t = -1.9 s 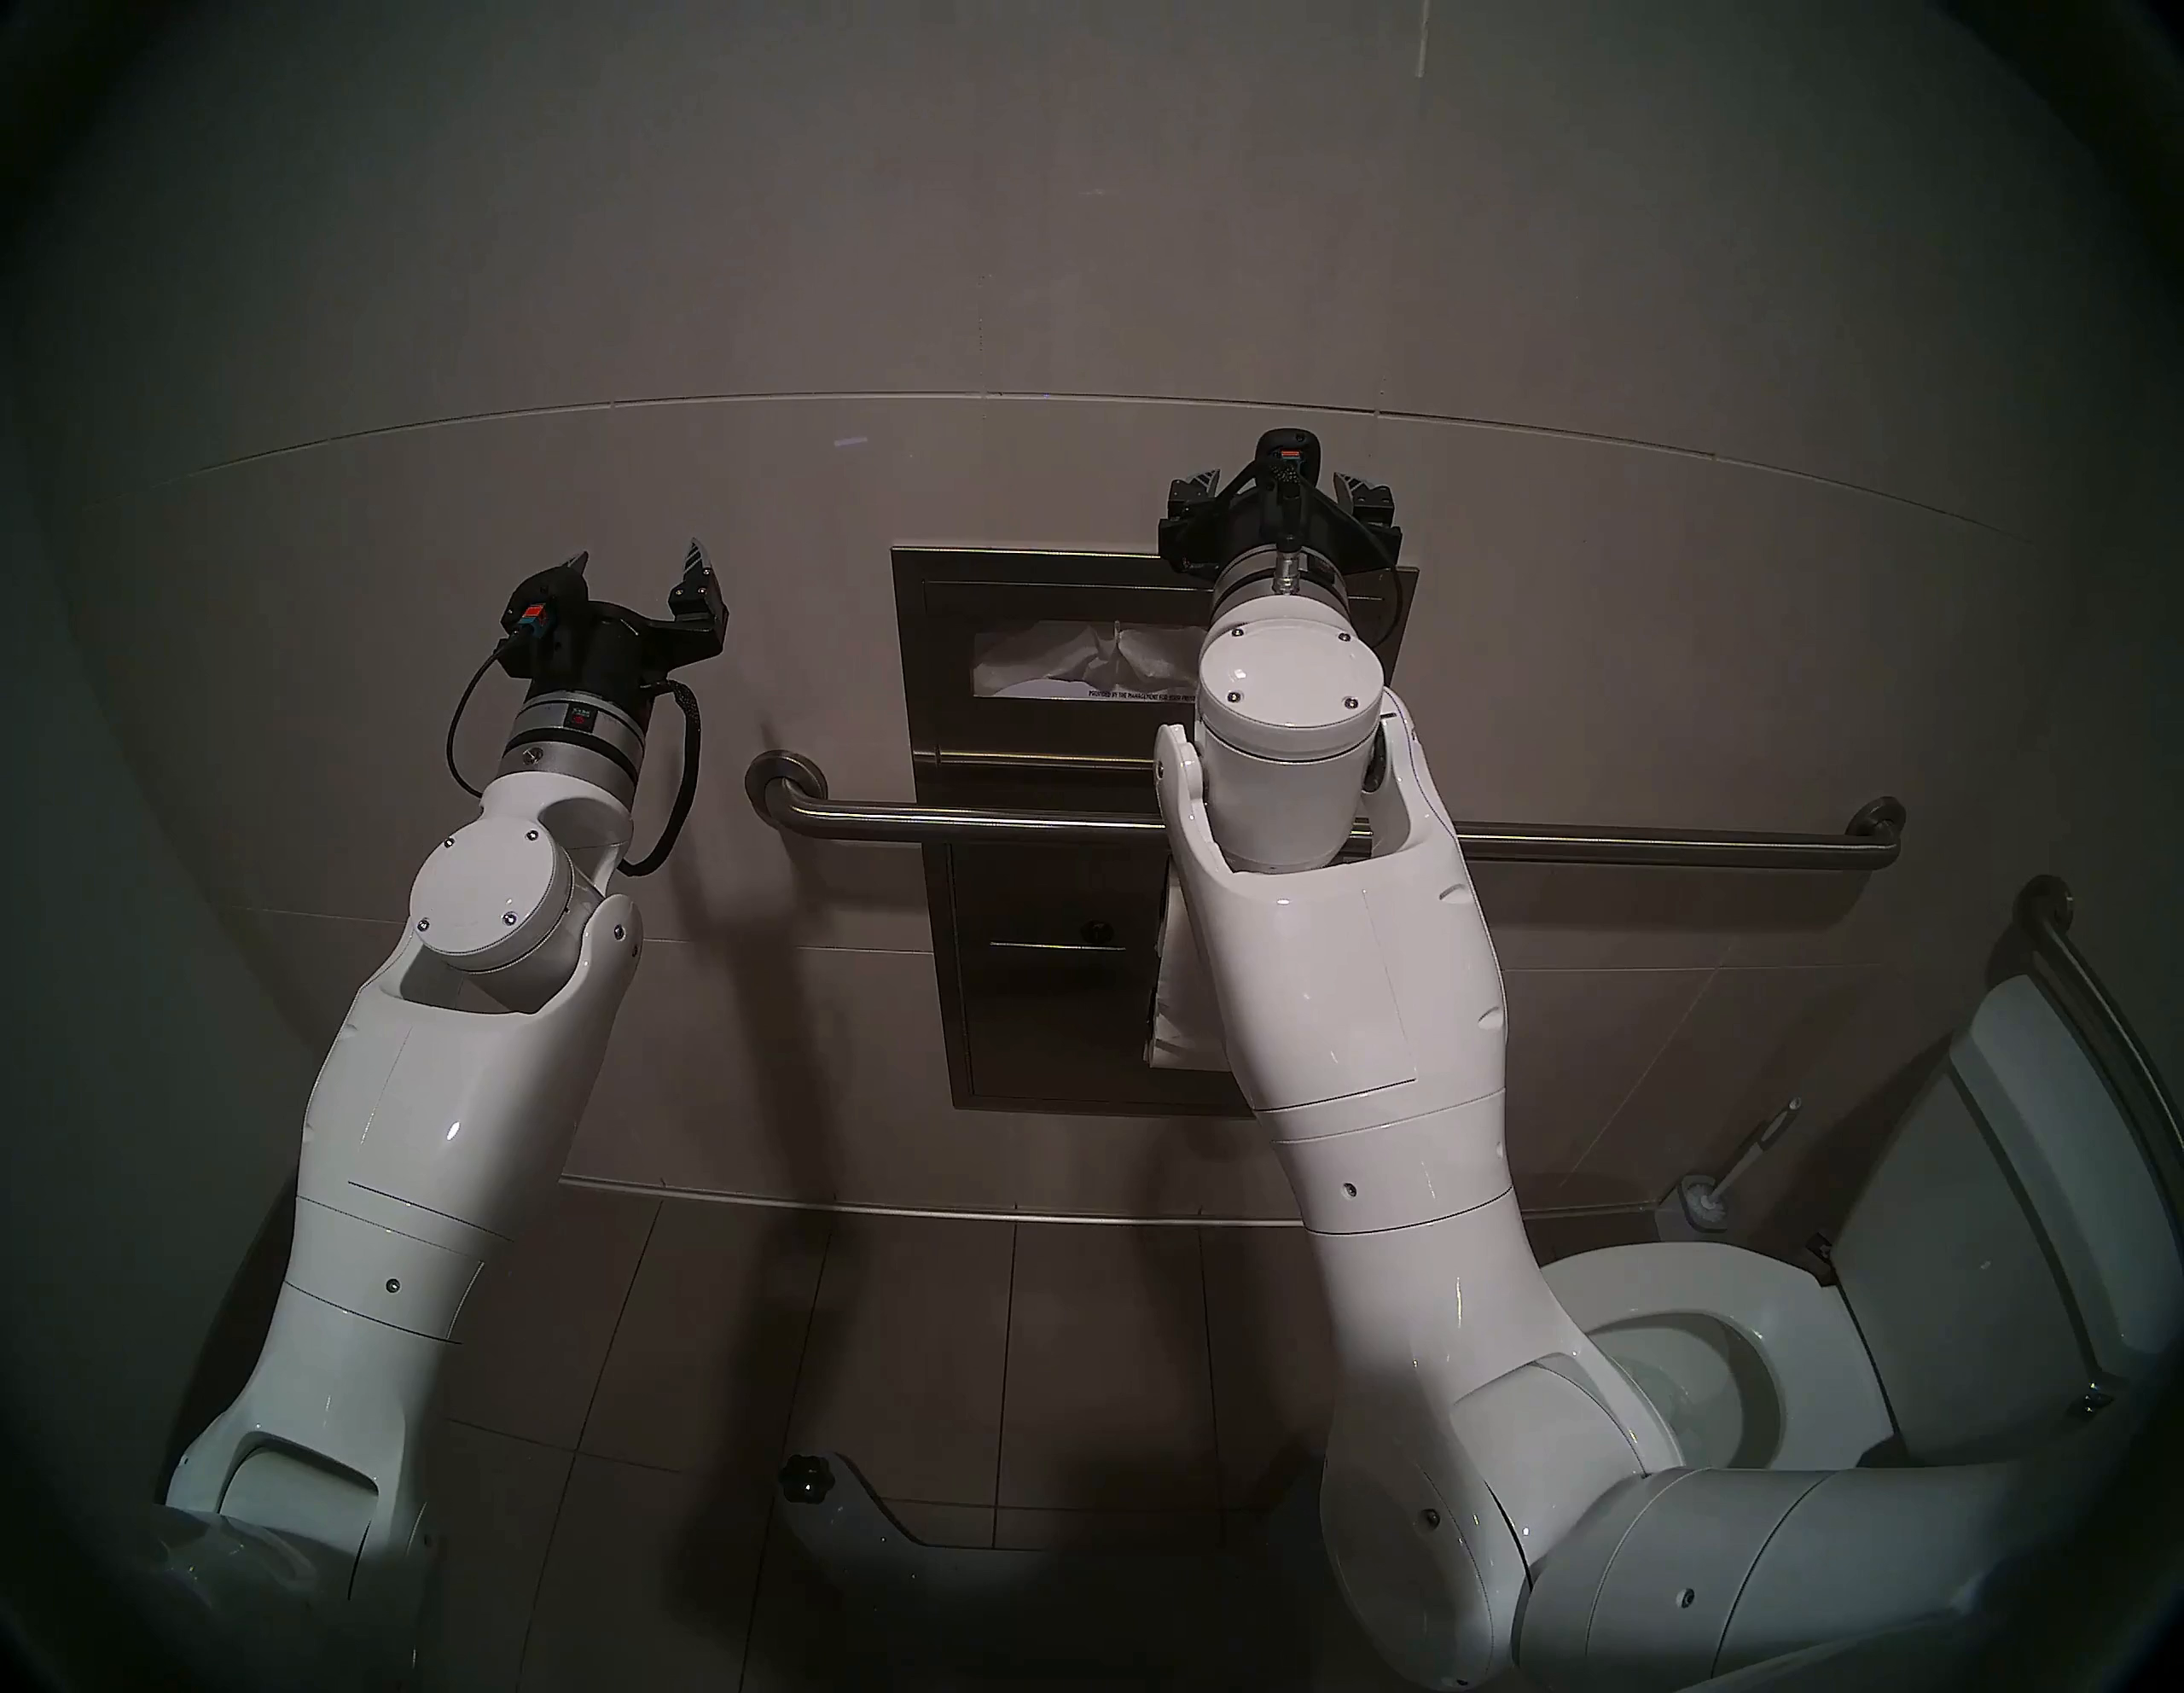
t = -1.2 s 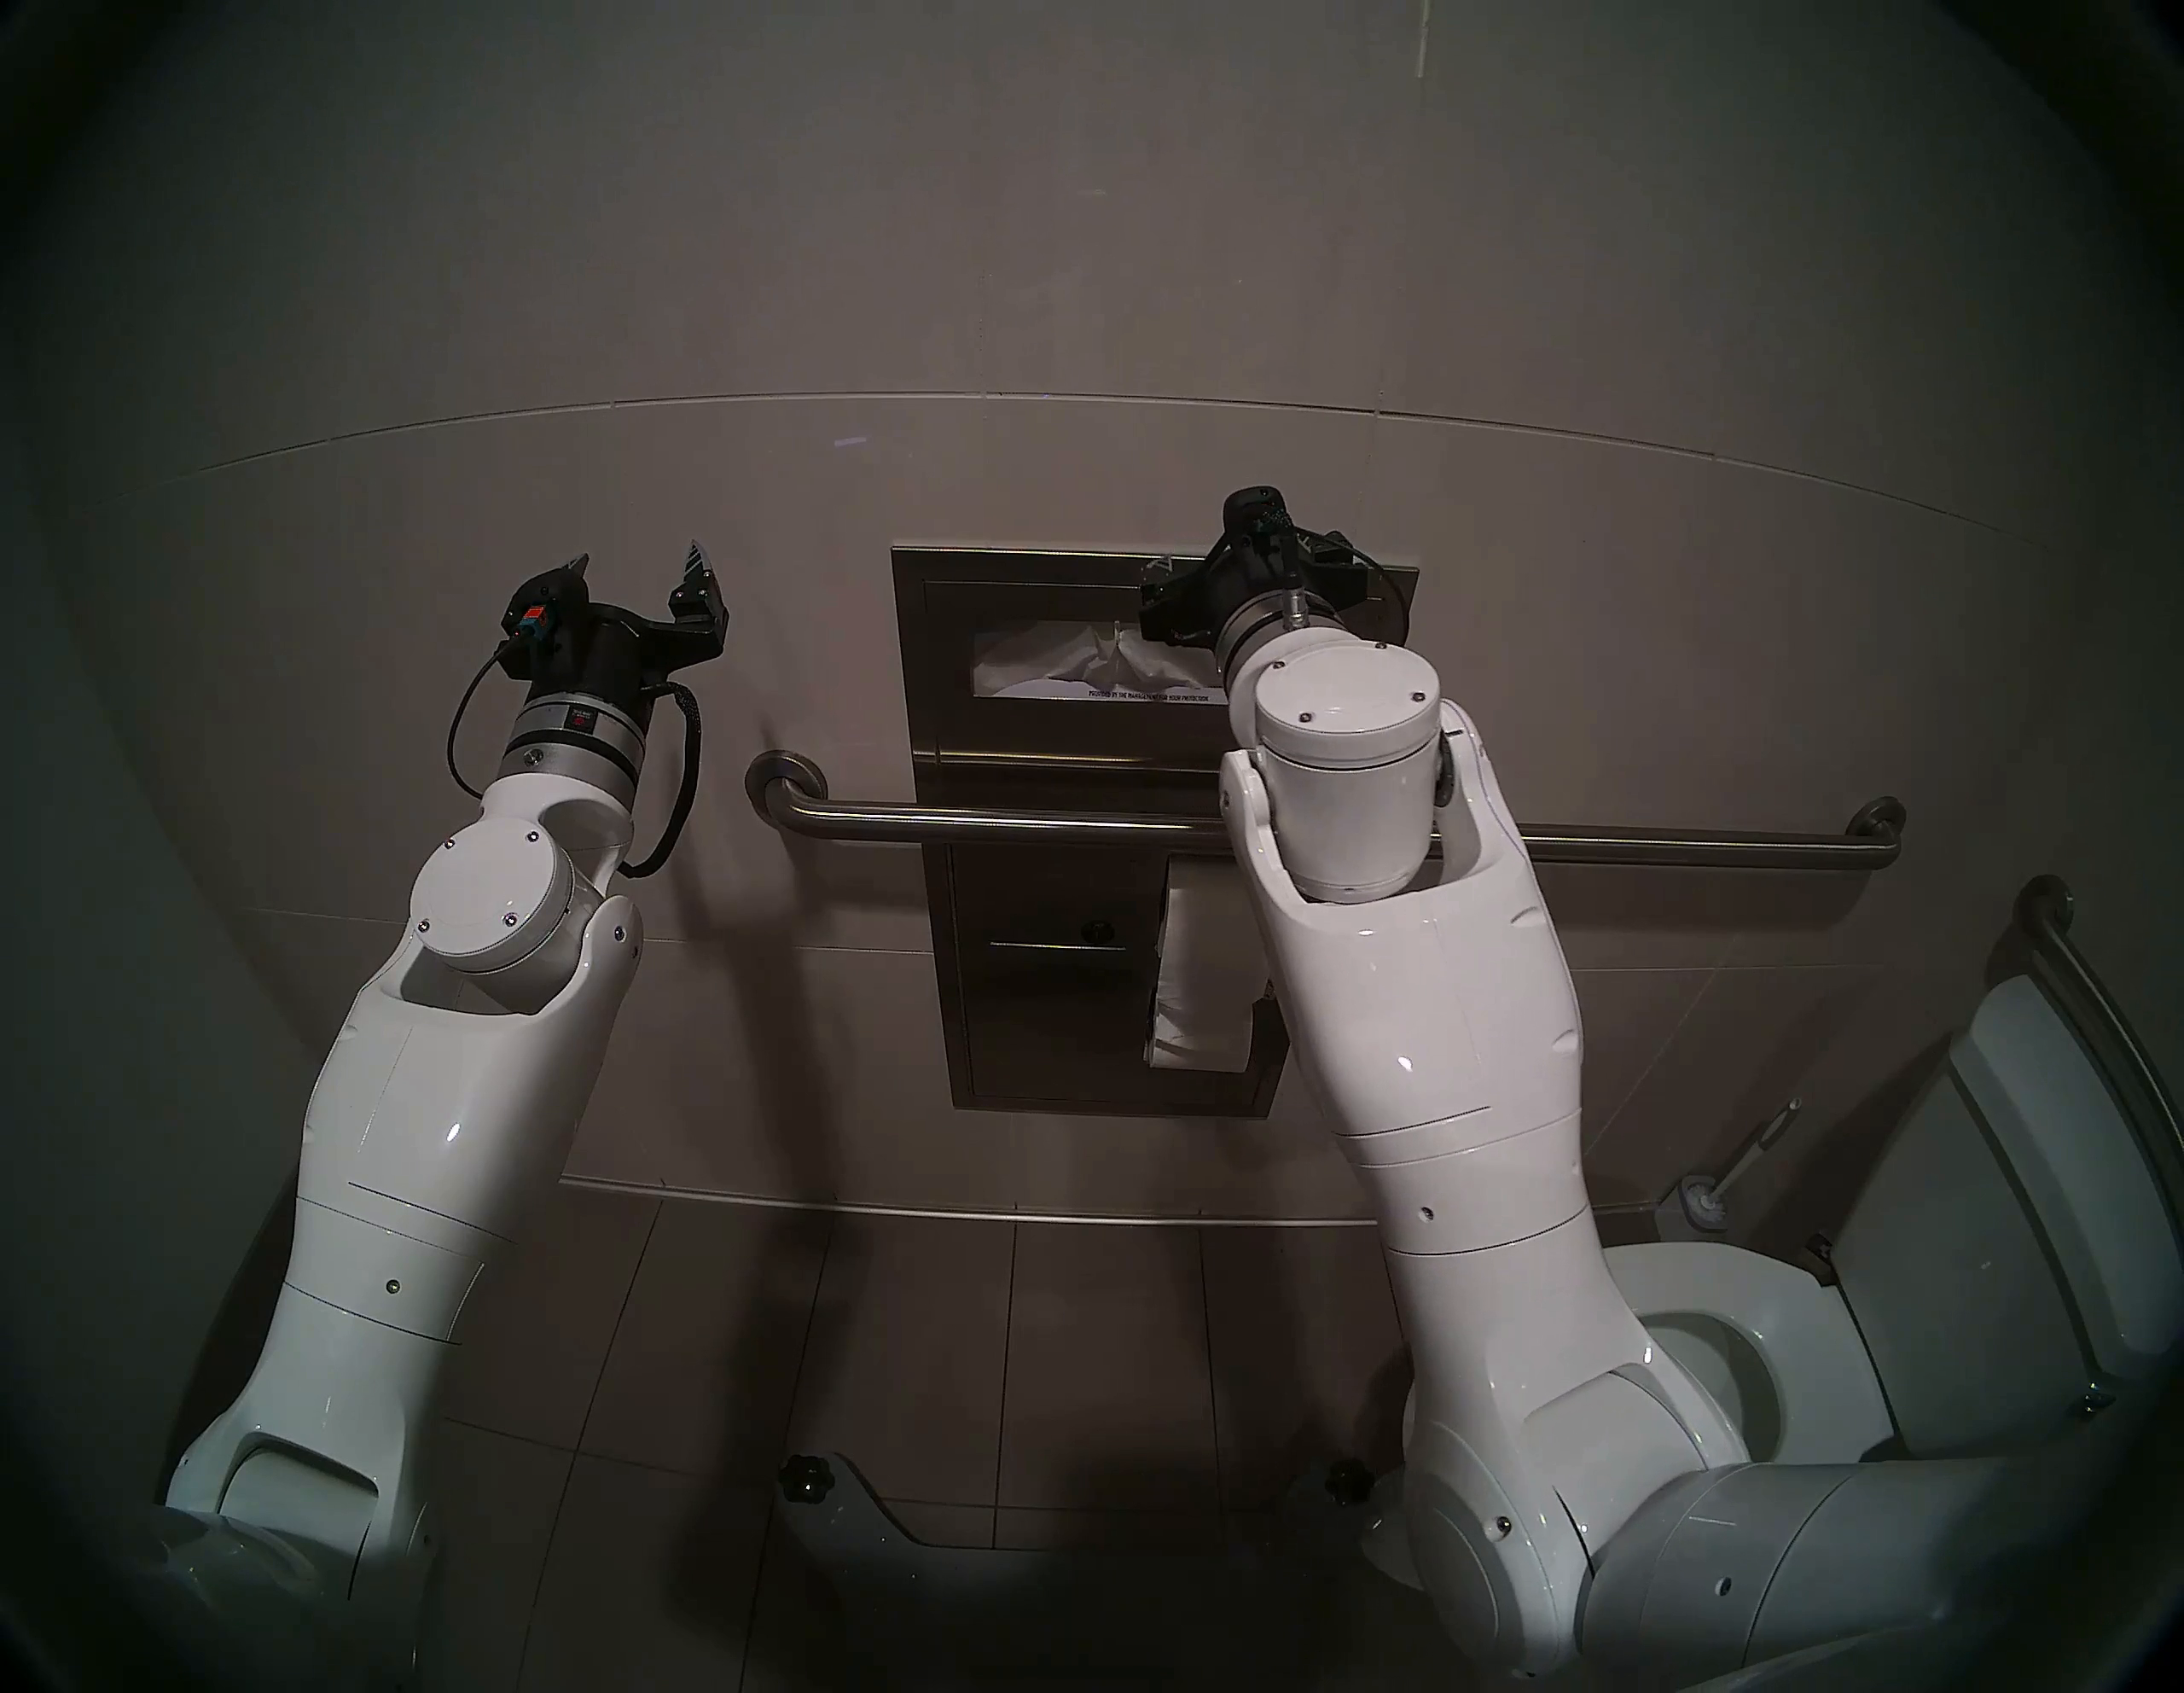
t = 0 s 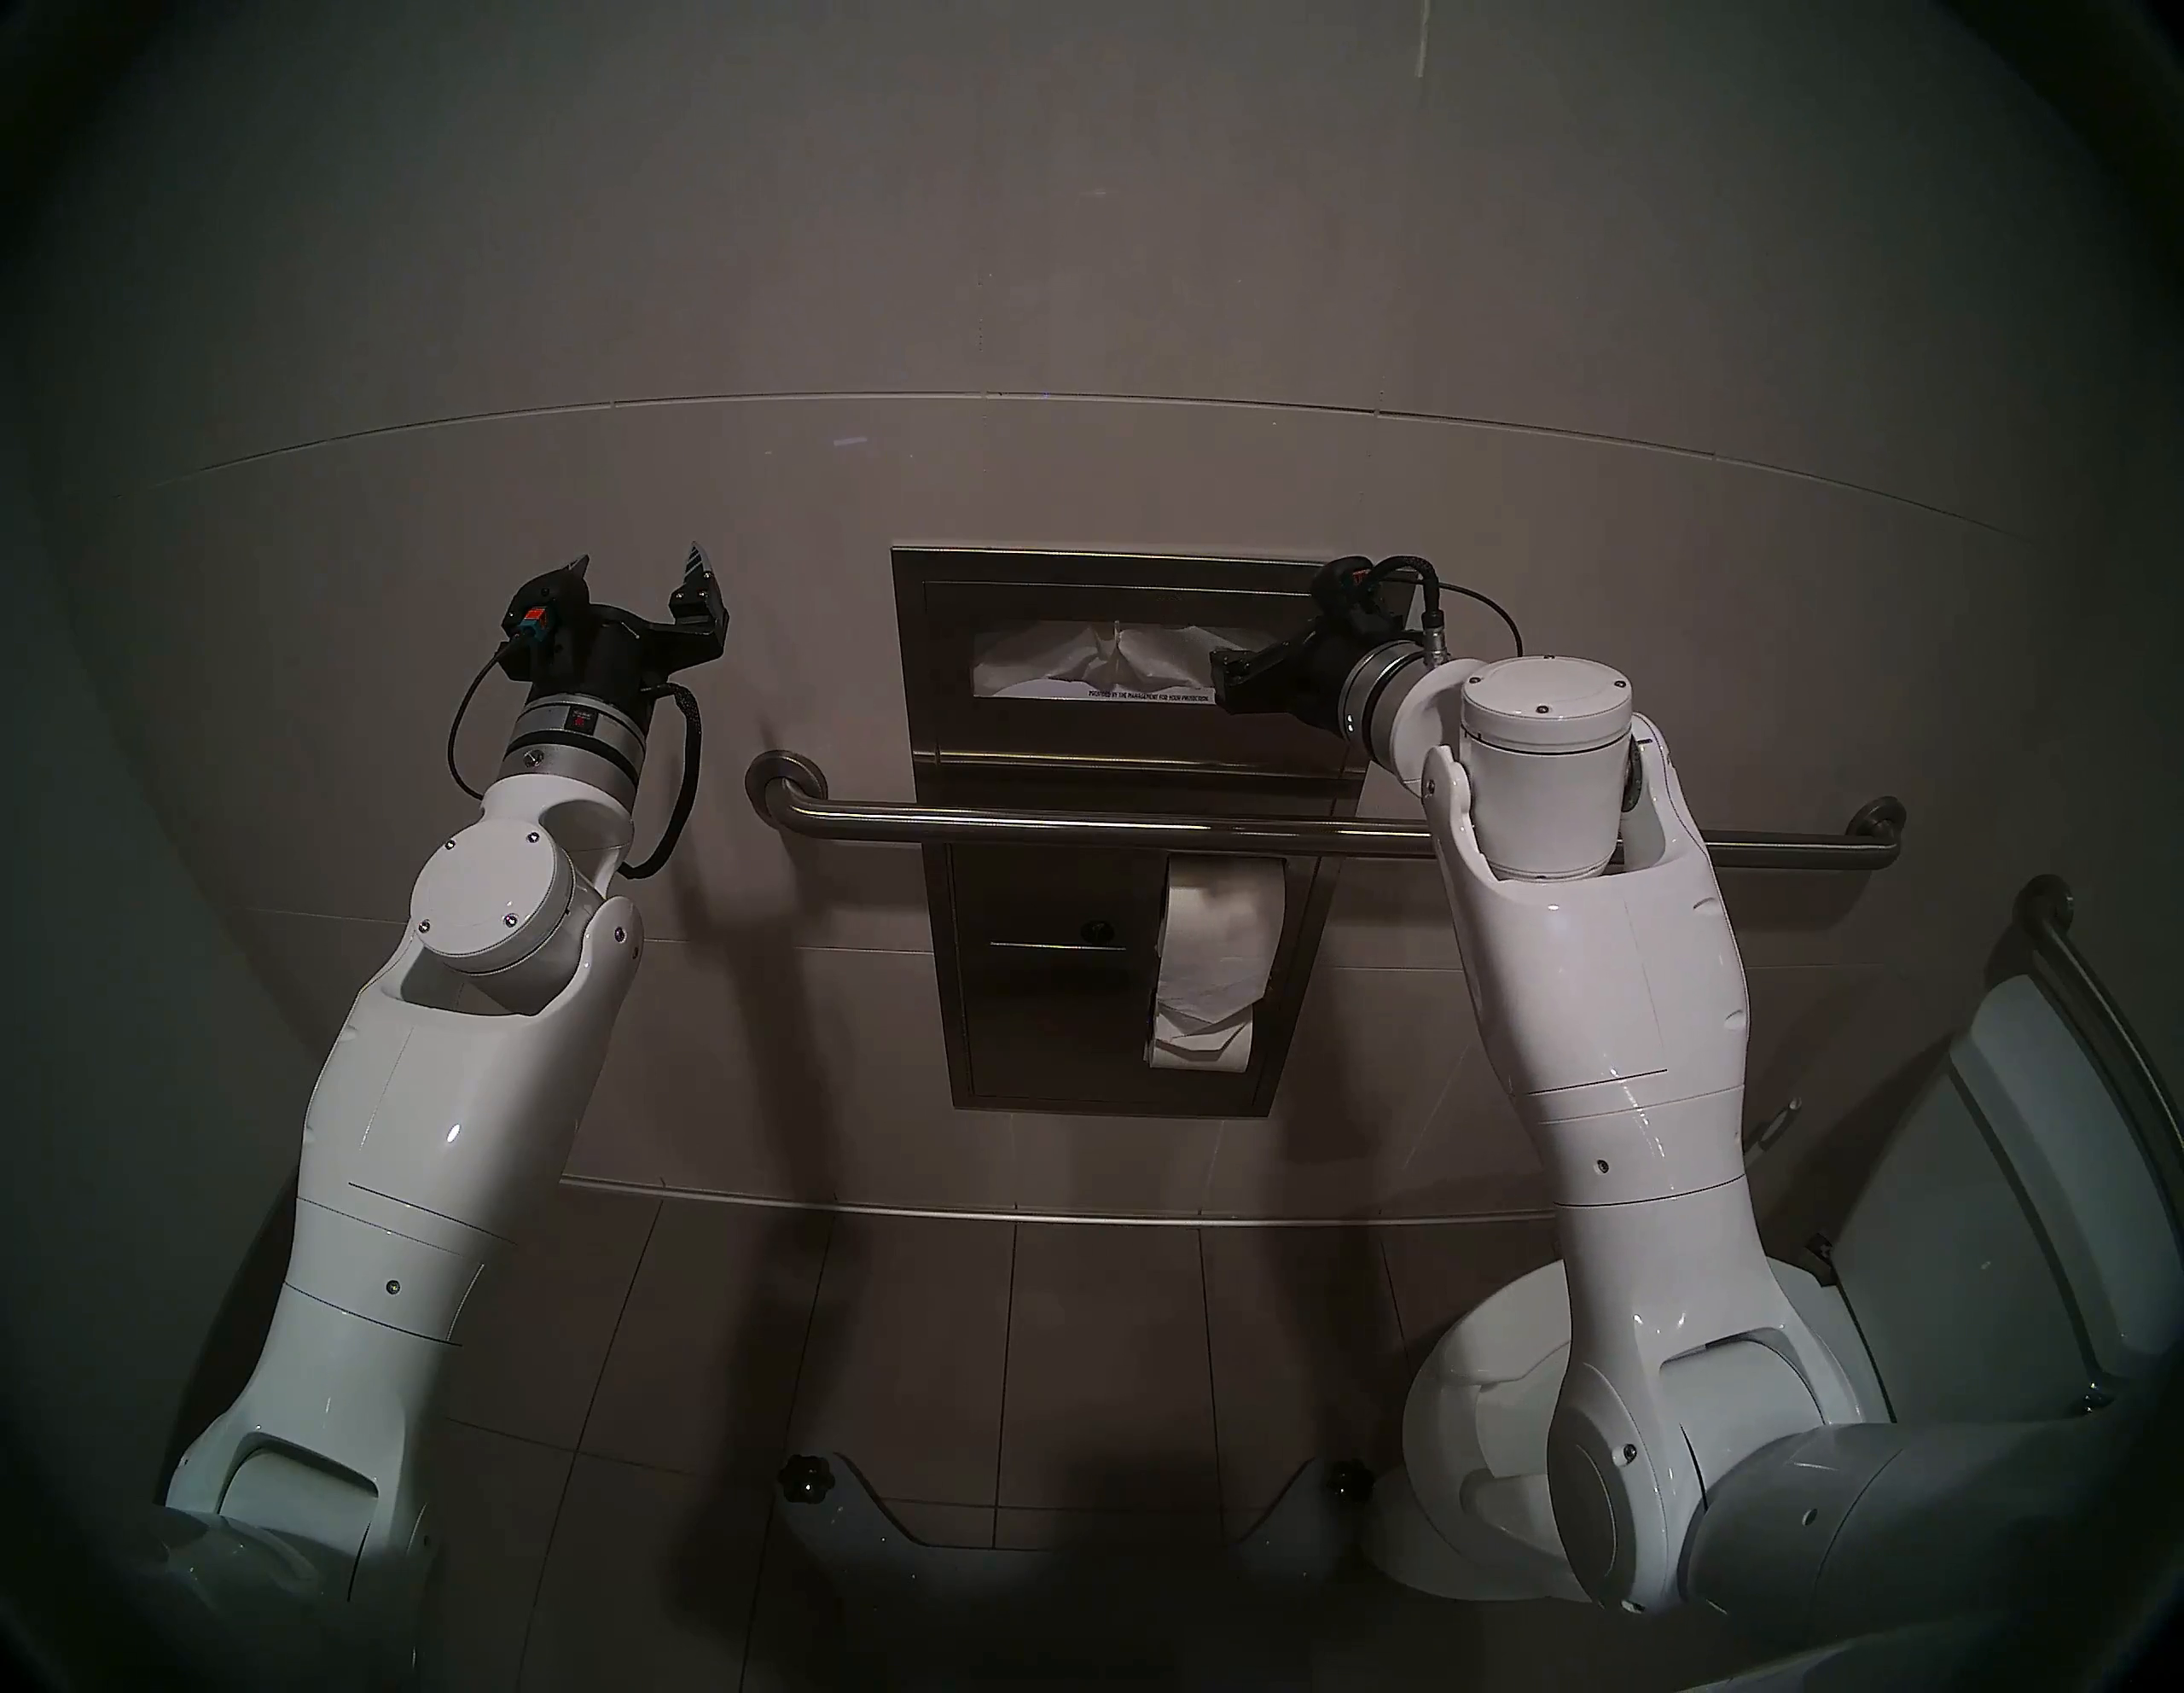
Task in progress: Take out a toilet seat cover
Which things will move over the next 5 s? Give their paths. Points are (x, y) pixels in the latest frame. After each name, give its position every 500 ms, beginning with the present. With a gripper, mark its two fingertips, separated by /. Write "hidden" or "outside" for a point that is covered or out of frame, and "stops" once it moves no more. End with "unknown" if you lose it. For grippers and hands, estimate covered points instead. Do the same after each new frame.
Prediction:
robot's right gripper: (1333, 634)/(1240, 659) (1313, 691)/(1226, 712) (1314, 678)/(1228, 698) (1318, 649)/(1232, 667) (1317, 648)/(1231, 666) (1297, 651)/(1294, 652) (1324, 676)/(1239, 689) (1316, 697)/(1234, 712) (1296, 692)/(1215, 707) (1283, 681)/(1204, 698) (1272, 653)/(1270, 653)

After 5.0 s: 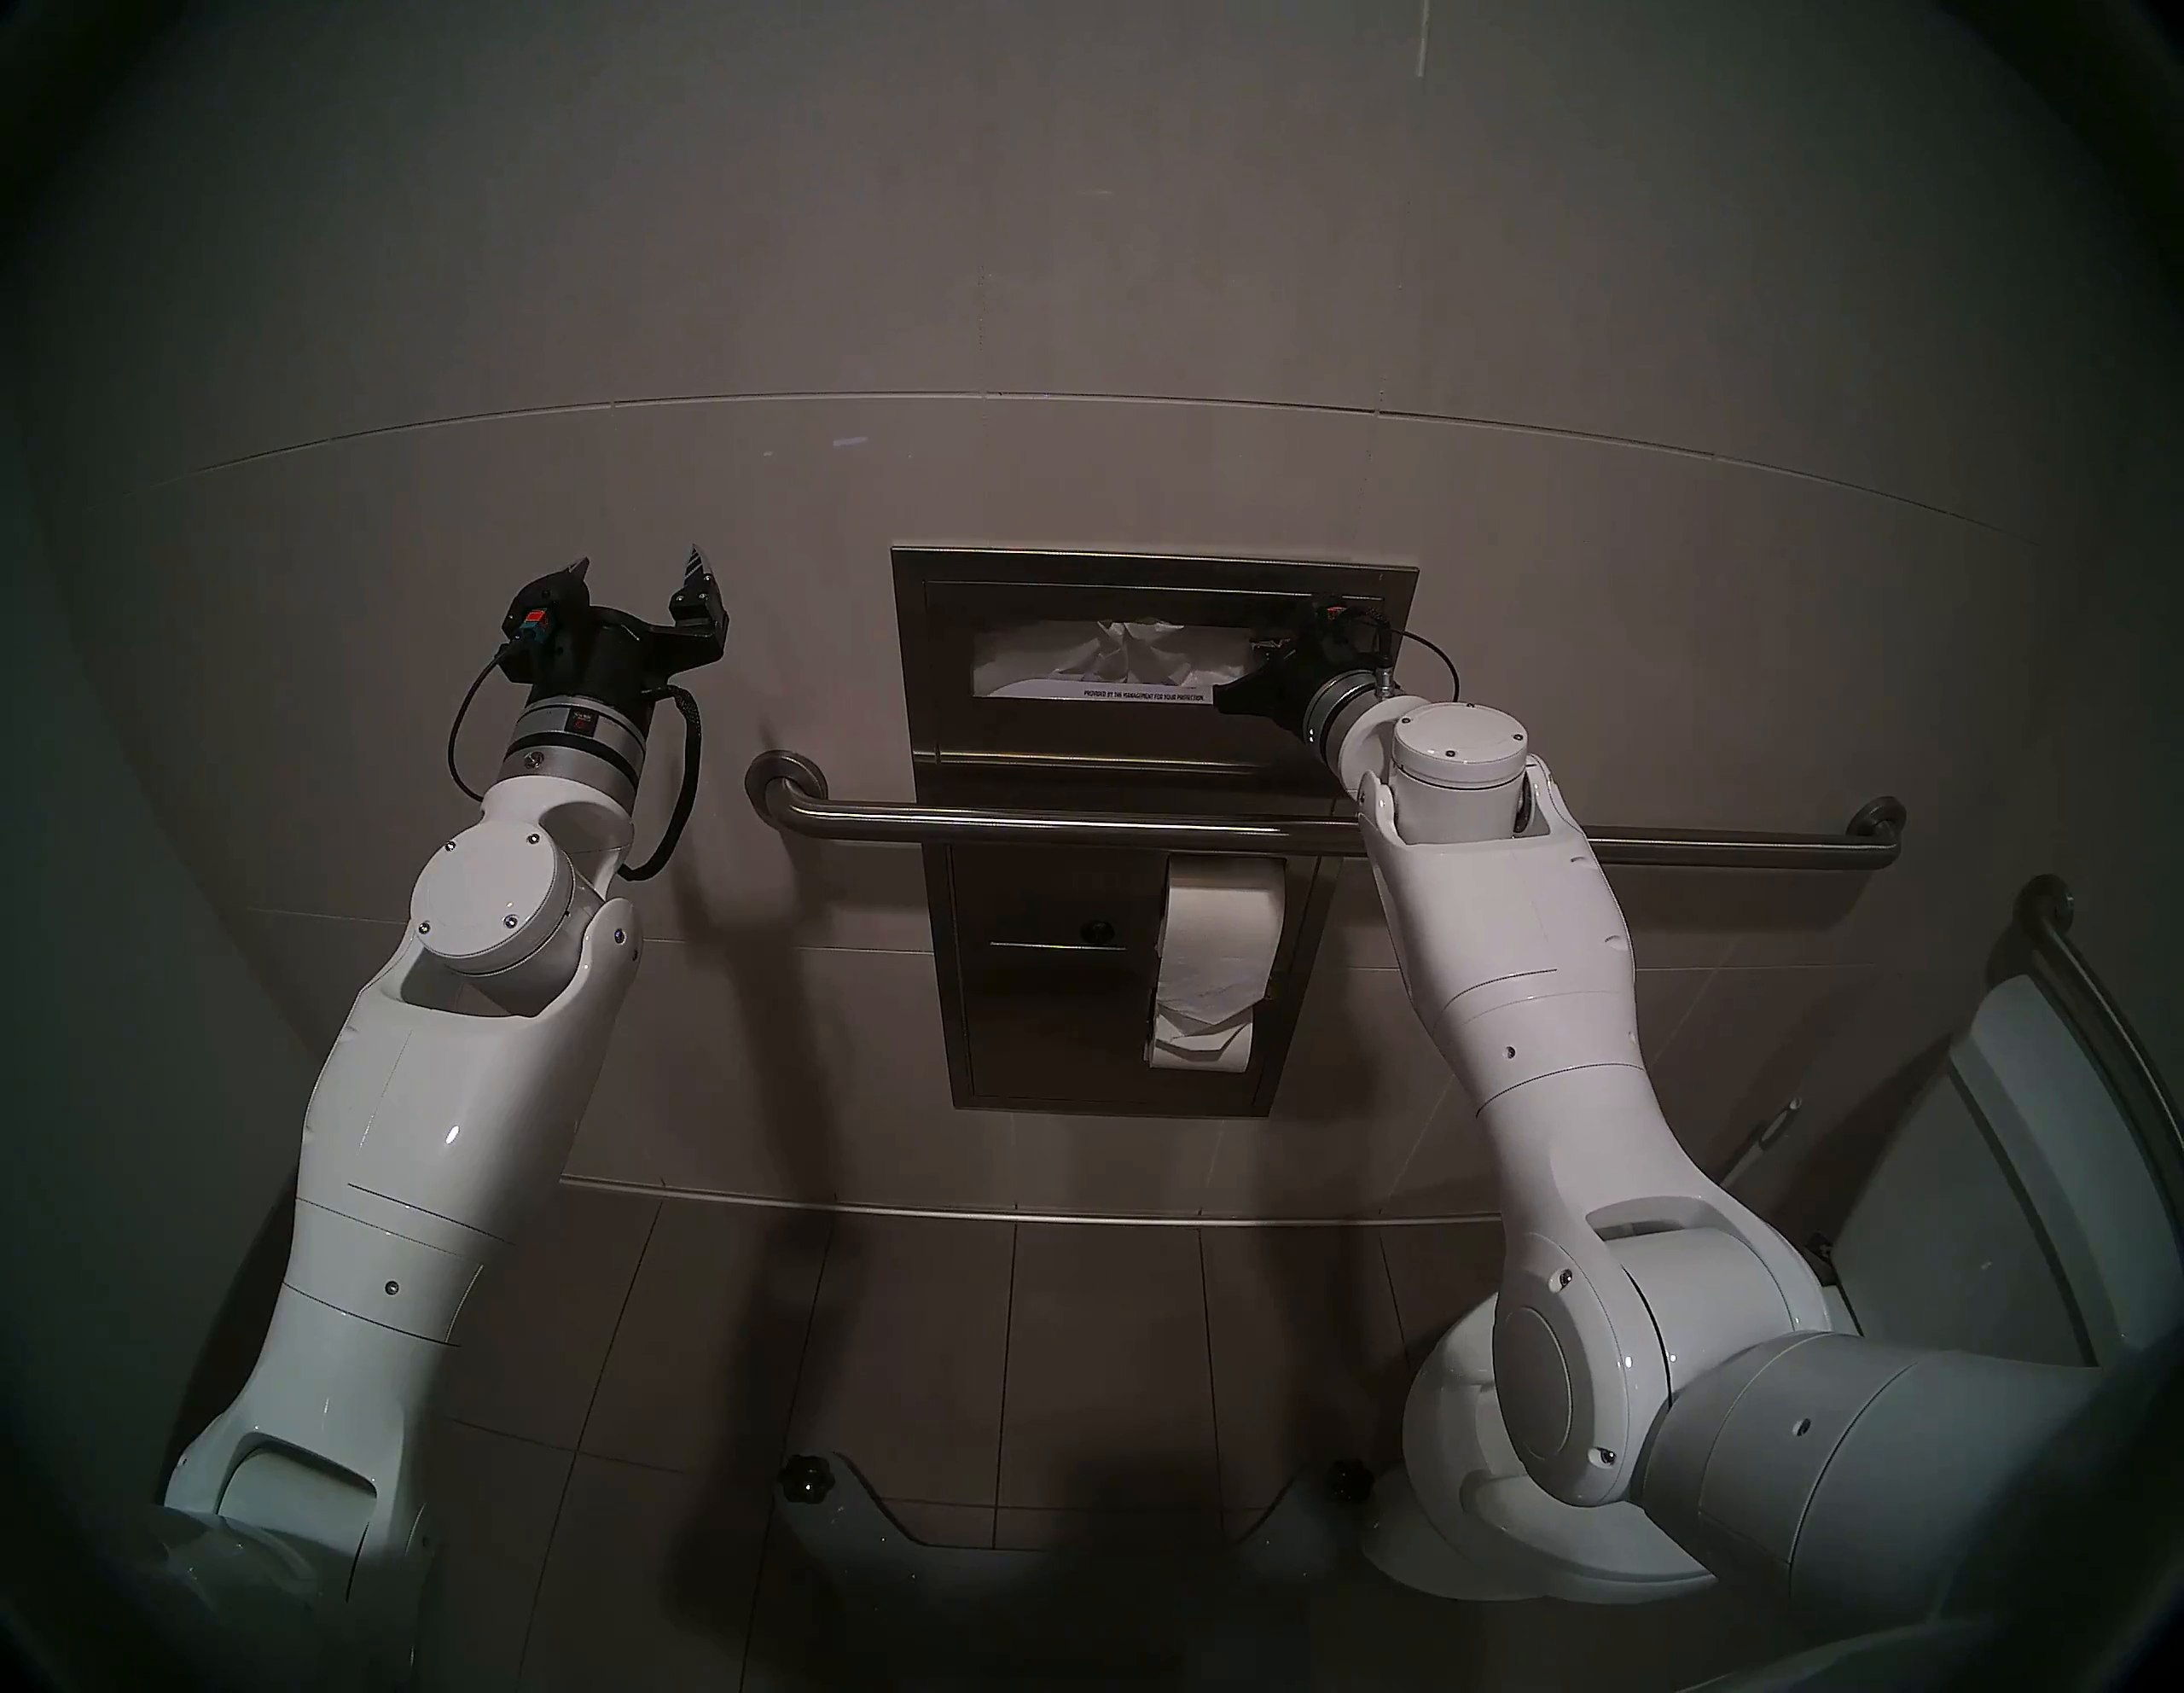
robot's left gripper: (570, 591)/(680, 579) (570, 591)/(680, 579) (570, 591)/(680, 579) (570, 591)/(680, 579) (570, 591)/(680, 579) (605, 595)/(715, 590) (693, 609)/(794, 618) (754, 661)/(849, 677) (833, 638)/(928, 661) (903, 645)/(996, 674) (948, 663)/(1039, 694)
robot's right gripper: (1272, 653)/(1270, 653) (1267, 674)/(1265, 674) (1265, 723)/(1263, 724) (1313, 709)/(1228, 722) (1307, 705)/(1223, 714) (1305, 696)/(1222, 703) (1308, 692)/(1224, 697) (1292, 699)/(1207, 704) (1283, 709)/(1198, 711) (1291, 712)/(1205, 713) (1302, 714)/(1216, 713)

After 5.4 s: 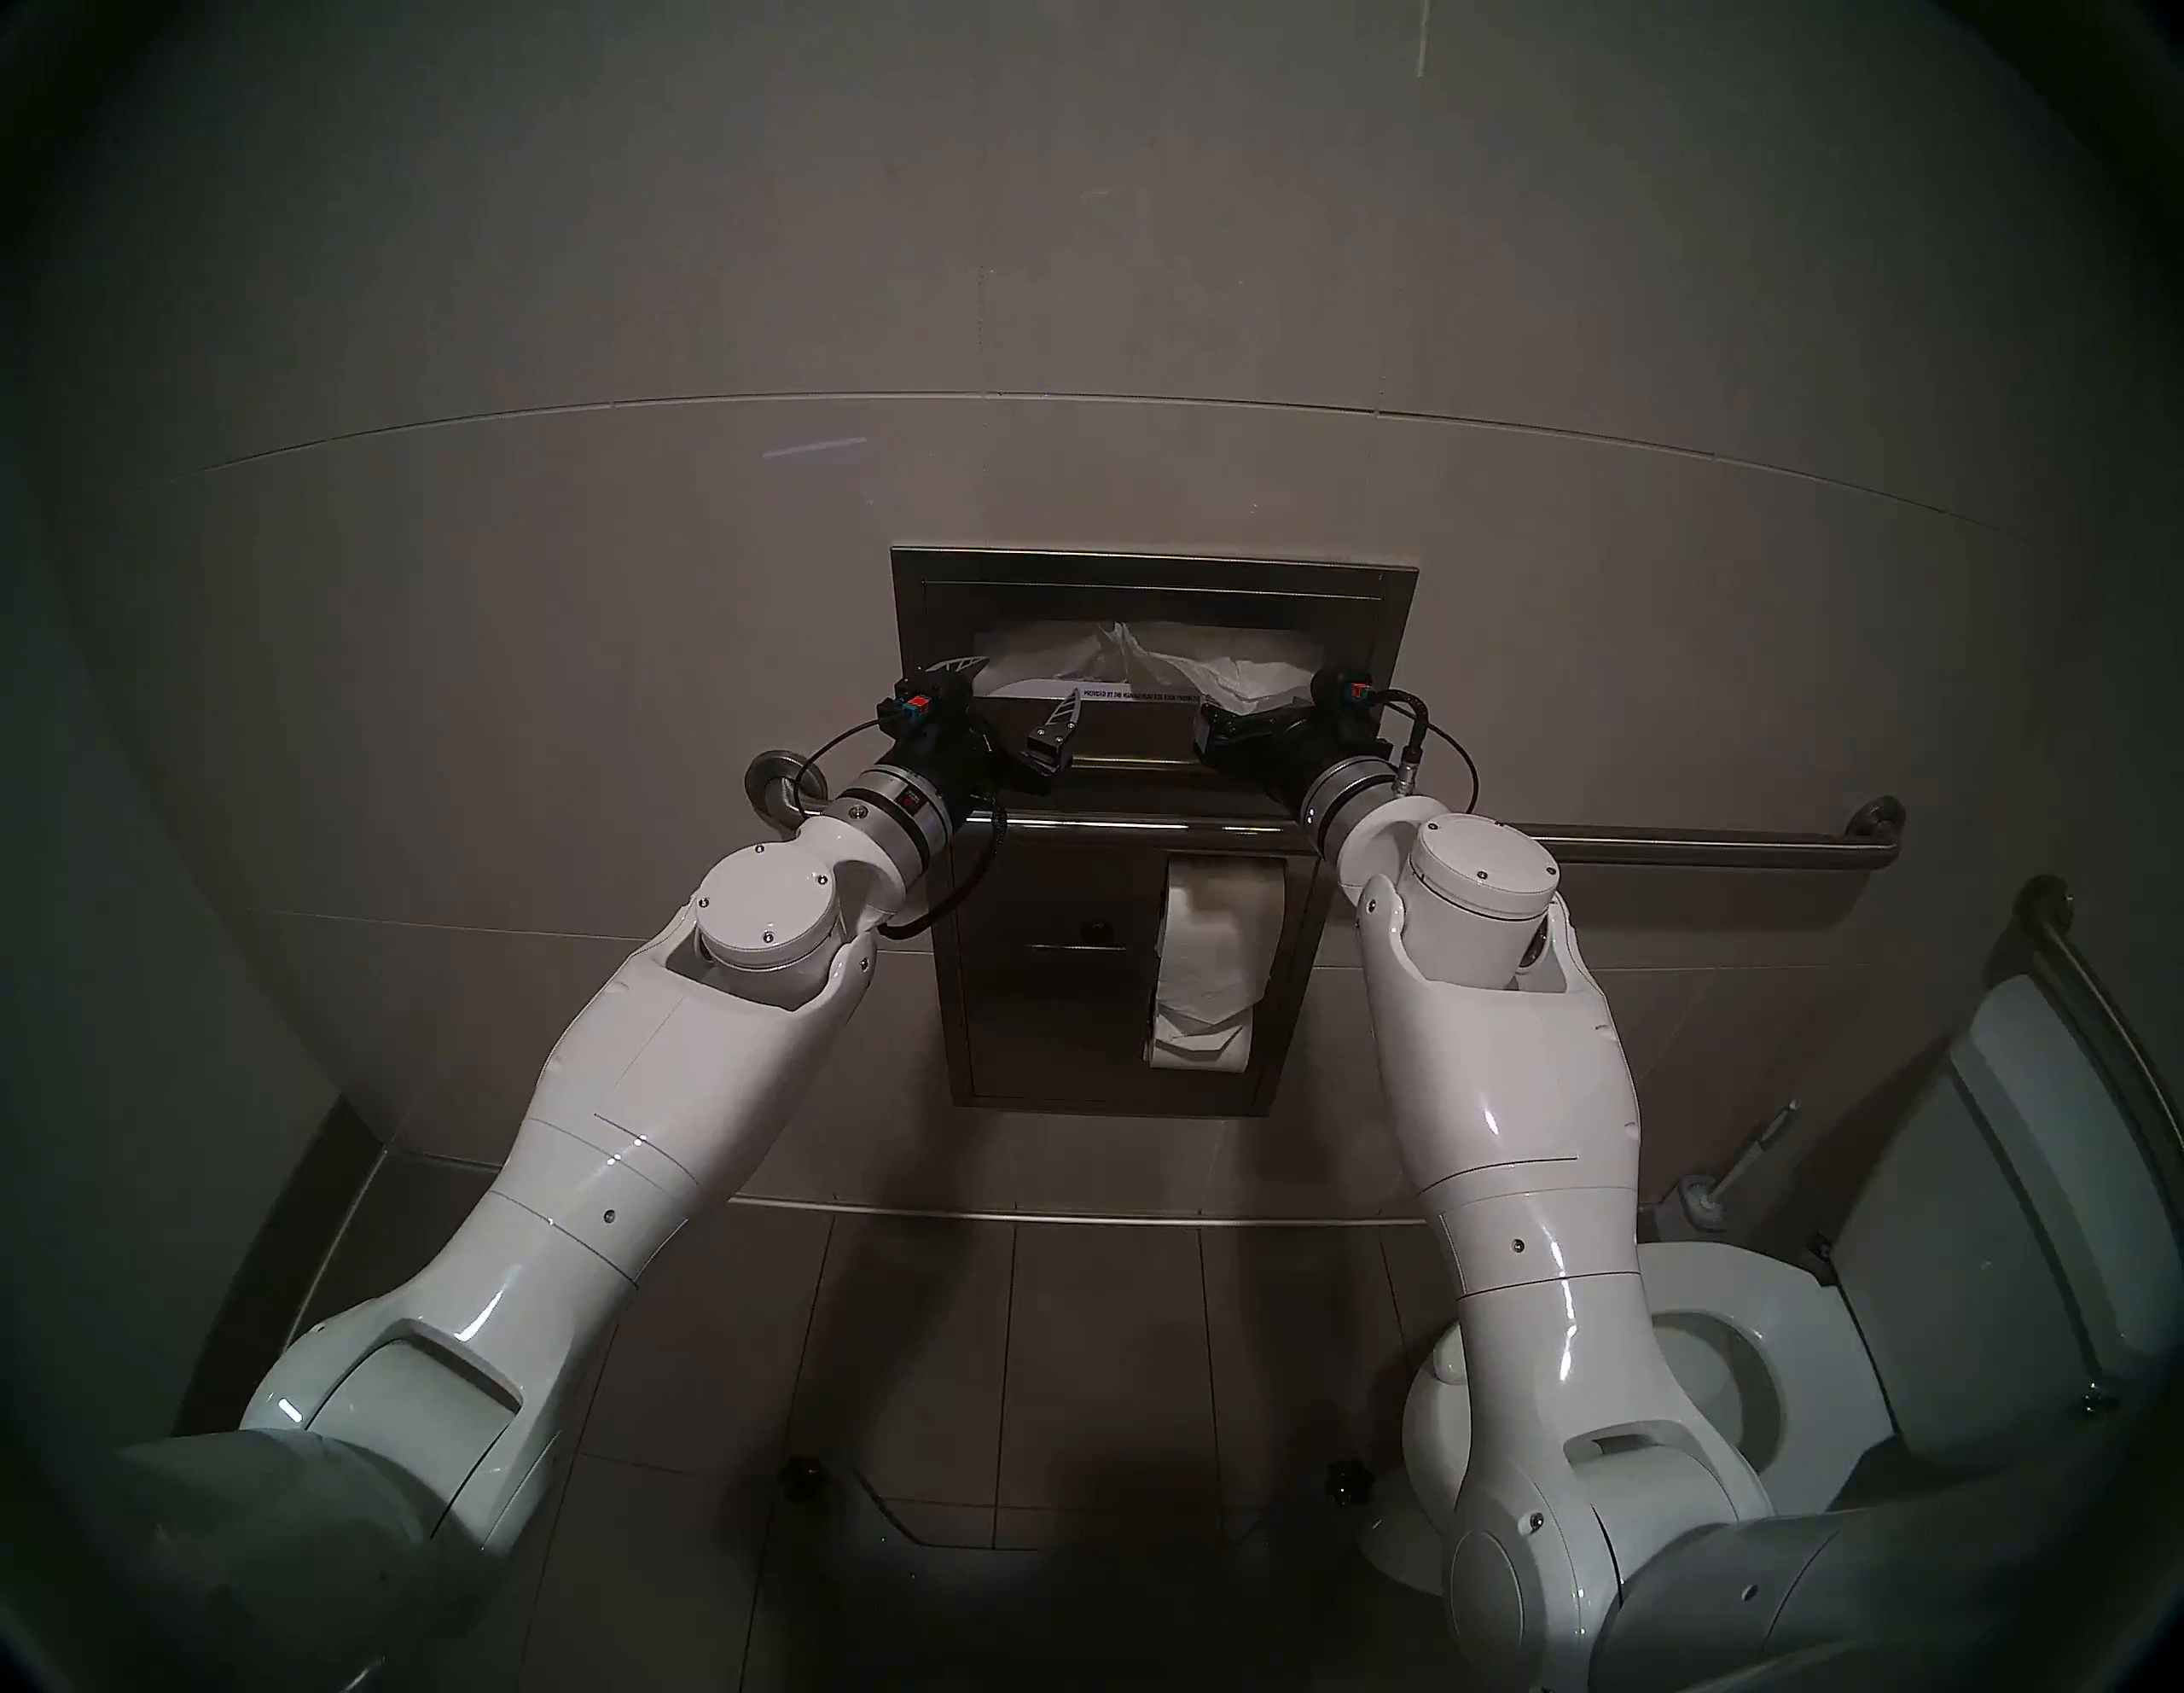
robot's left gripper: (963, 680)/(1050, 713) (949, 655)/(1037, 681) (986, 635)/(1075, 662) (990, 658)/(1078, 682) (994, 662)/(1079, 686) (1000, 662)/(1083, 688) (995, 663)/(1078, 687) (997, 660)/(1069, 682) (1000, 669)/(1055, 686) (1001, 664)/(1033, 673) (1010, 663)/(1013, 664)
robot's right gripper: (1312, 718)/(1225, 716) (1327, 724)/(1239, 721) (1340, 722)/(1252, 719) (1351, 722)/(1262, 718) stops

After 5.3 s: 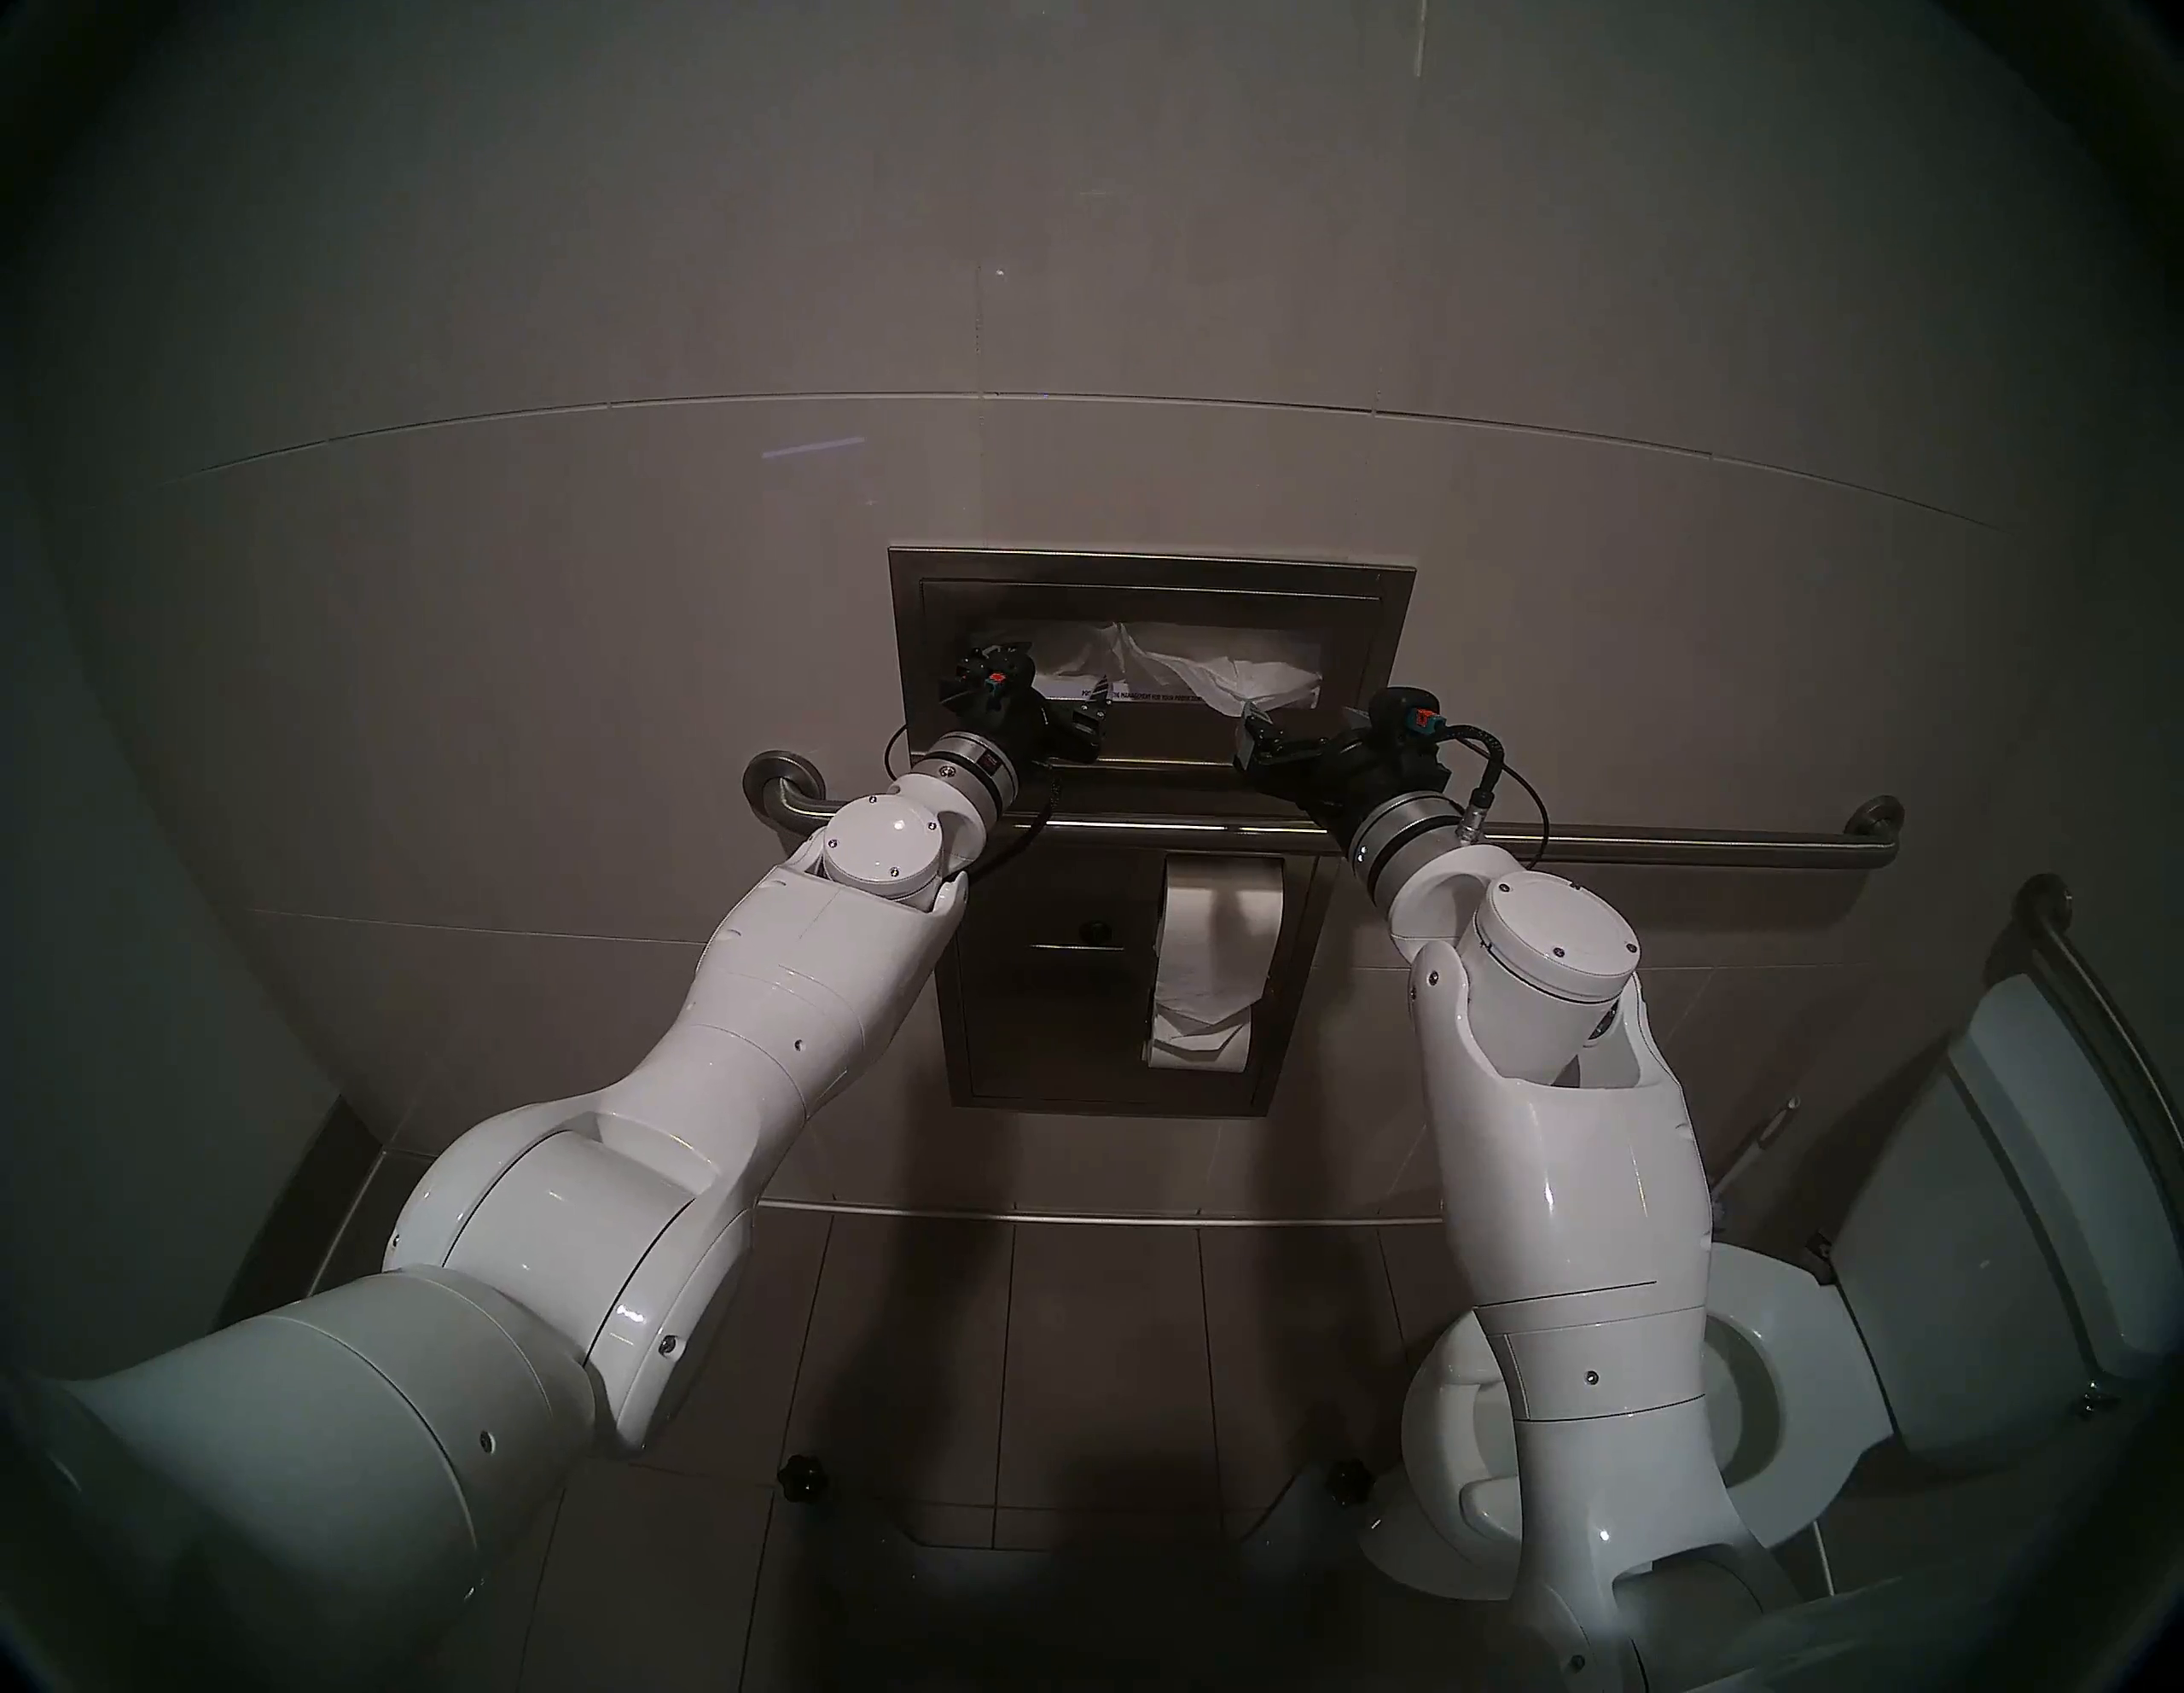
robot's left gripper: (1034, 670)/(1063, 681) (1007, 665)/(1028, 673) (1021, 647)/(1024, 648) (1014, 668)/(1018, 669) (959, 692)/(1025, 721) (967, 681)/(1048, 718) (998, 670)/(1079, 705) (1002, 685)/(1079, 715) (1015, 665)/(1094, 695) (1017, 644)/(1093, 669) (1032, 654)/(1036, 655)
robot's right gripper: (1363, 735)/(1270, 728) (1382, 739)/(1289, 731) (1373, 744)/(1281, 735) (1326, 745)/(1234, 740) (1294, 718)/(1203, 717) (1303, 714)/(1212, 711) (1305, 727)/(1214, 723) (1310, 740)/(1219, 735) (1283, 756)/(1192, 753) (1267, 766)/(1176, 766) (1286, 766)/(1196, 765)

